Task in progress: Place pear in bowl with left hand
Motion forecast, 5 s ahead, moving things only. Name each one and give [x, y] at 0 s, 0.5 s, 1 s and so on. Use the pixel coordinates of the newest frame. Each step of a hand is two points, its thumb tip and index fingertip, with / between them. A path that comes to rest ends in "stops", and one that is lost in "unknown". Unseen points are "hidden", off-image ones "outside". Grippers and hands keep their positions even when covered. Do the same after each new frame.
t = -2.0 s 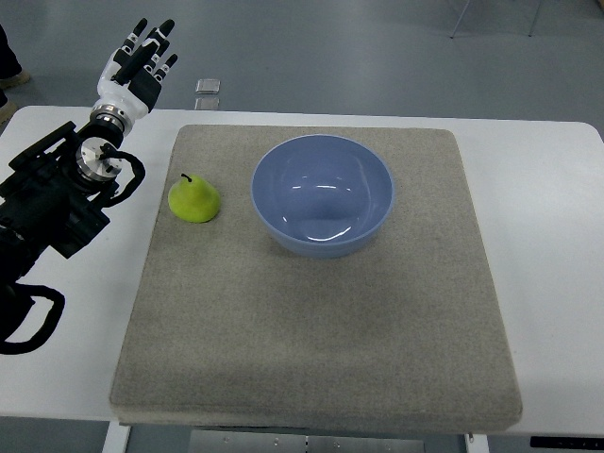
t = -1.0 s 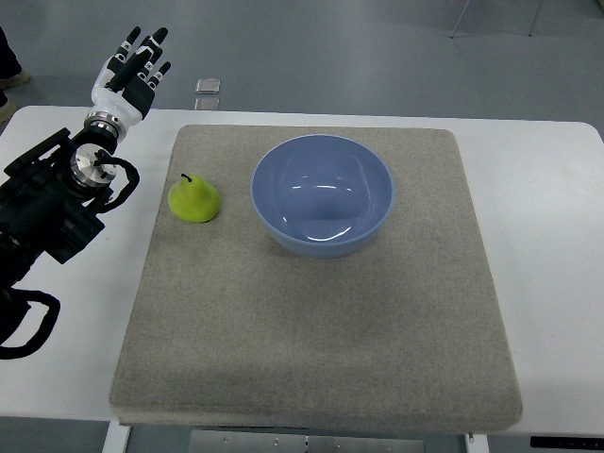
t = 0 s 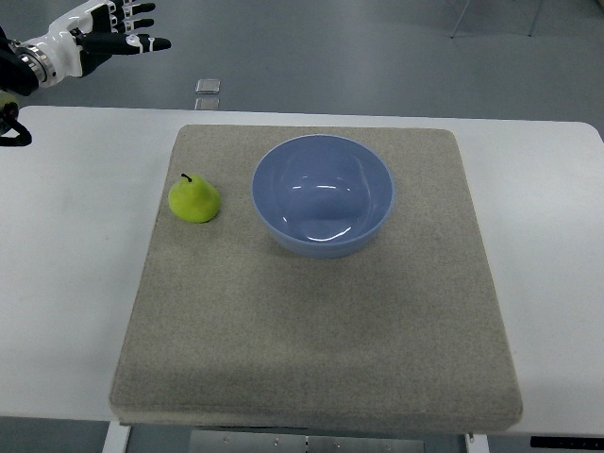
black and white robot hand: [169, 43]/[147, 0] [166, 87]/[183, 23] [159, 141]/[209, 77] [157, 181]/[219, 127] [160, 210]/[223, 165] [162, 217]/[225, 175] [159, 221]/[221, 183] [162, 223]/[220, 188] [169, 220]/[225, 187] [175, 220]/[227, 188] [180, 214]/[229, 185]

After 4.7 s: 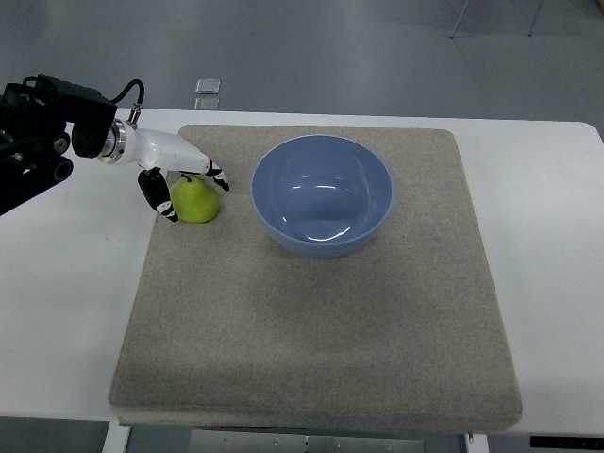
green pear: [194, 199] [198, 190] [202, 180] [206, 171] [252, 170] [298, 170] [314, 182] [311, 199] [311, 208] [319, 214] [319, 207]
black and white robot hand: [176, 220]/[227, 190] [182, 212]/[230, 182] [187, 204]/[233, 175] [193, 195]/[235, 168] [238, 196]/[283, 169] [283, 196]/[330, 170] [298, 208]/[346, 182] [295, 224]/[342, 200] [293, 230]/[343, 204] [292, 226]/[356, 193] [290, 192]/[355, 150]

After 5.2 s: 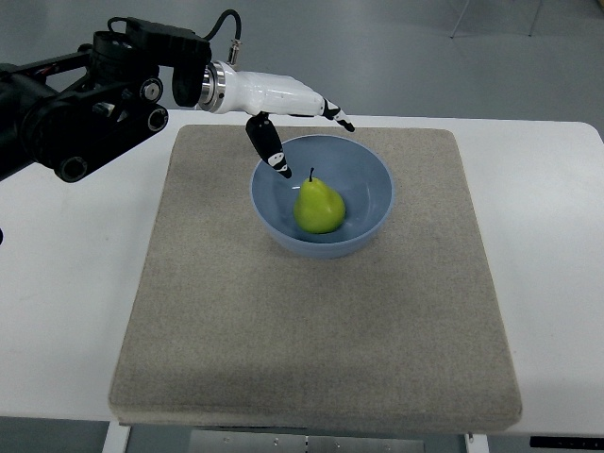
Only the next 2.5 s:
black and white robot hand: [289, 176]/[353, 130] [270, 120]/[317, 52] [233, 59]/[220, 0] [230, 61]/[200, 4] [237, 73]/[203, 46] [229, 59]/[204, 42]

